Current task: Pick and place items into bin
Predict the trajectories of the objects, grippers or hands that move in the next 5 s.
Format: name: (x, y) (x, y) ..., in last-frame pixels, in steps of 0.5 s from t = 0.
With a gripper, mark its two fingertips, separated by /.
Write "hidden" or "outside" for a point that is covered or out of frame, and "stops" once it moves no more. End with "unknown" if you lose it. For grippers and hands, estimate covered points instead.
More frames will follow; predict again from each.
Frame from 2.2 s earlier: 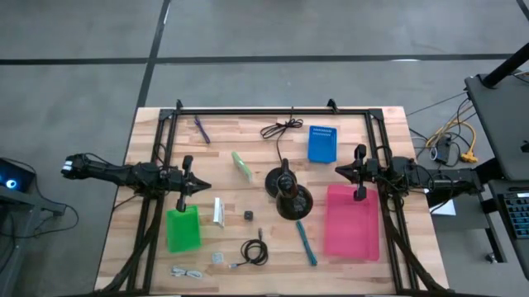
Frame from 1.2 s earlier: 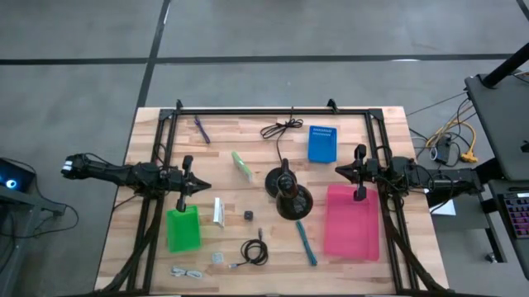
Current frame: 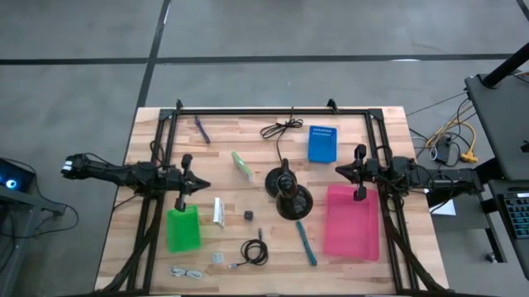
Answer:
robot's left gripper: (210, 185)/(210, 185) (205, 178)/(205, 178) (205, 178)/(205, 178) (207, 180)/(207, 180) (203, 175)/(203, 176) (211, 174)/(210, 183) stops
robot's right gripper: (334, 169)/(334, 169) (343, 161)/(343, 161) (341, 162)/(341, 162) (337, 164)/(337, 164) (340, 172)/(339, 163) (331, 178)/(328, 167) (329, 192)/(326, 182) (321, 197)/(323, 189) (319, 217)/(323, 209) (315, 239)/(321, 231) (314, 238)/(319, 229)

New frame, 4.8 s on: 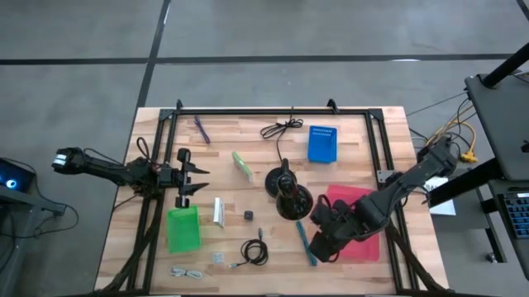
robot's right gripper: (314, 239)/(319, 230) (314, 238)/(318, 229) (312, 239)/(316, 230) (309, 238)/(315, 228) (306, 235)/(312, 224) (304, 234)/(312, 224) (304, 236)/(311, 227) (301, 243)/(308, 233) stops

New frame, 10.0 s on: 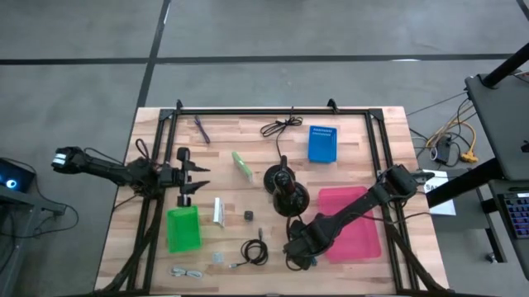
robot's right gripper: (306, 249)/(312, 239) (303, 251)/(309, 241) (302, 252)/(310, 243) (302, 255)/(310, 247) (303, 256)/(311, 249) (305, 257)/(311, 251) (308, 256)/(309, 254) (303, 260)/(303, 260) (300, 262)/(301, 261) (315, 262)/(315, 262) (330, 259)/(331, 259)

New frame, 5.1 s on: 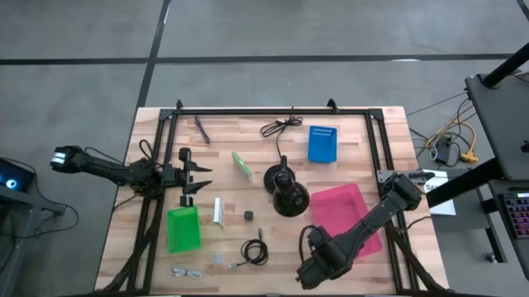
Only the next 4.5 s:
robot's right gripper: (333, 257)/(333, 257) (338, 251)/(338, 251) (339, 240)/(339, 239) (338, 230)/(339, 230) (335, 228)/(335, 228) (336, 227)/(336, 227) (333, 228)/(334, 228) (331, 230)/(334, 228) (332, 235)/(335, 233) (316, 244)/(318, 241)

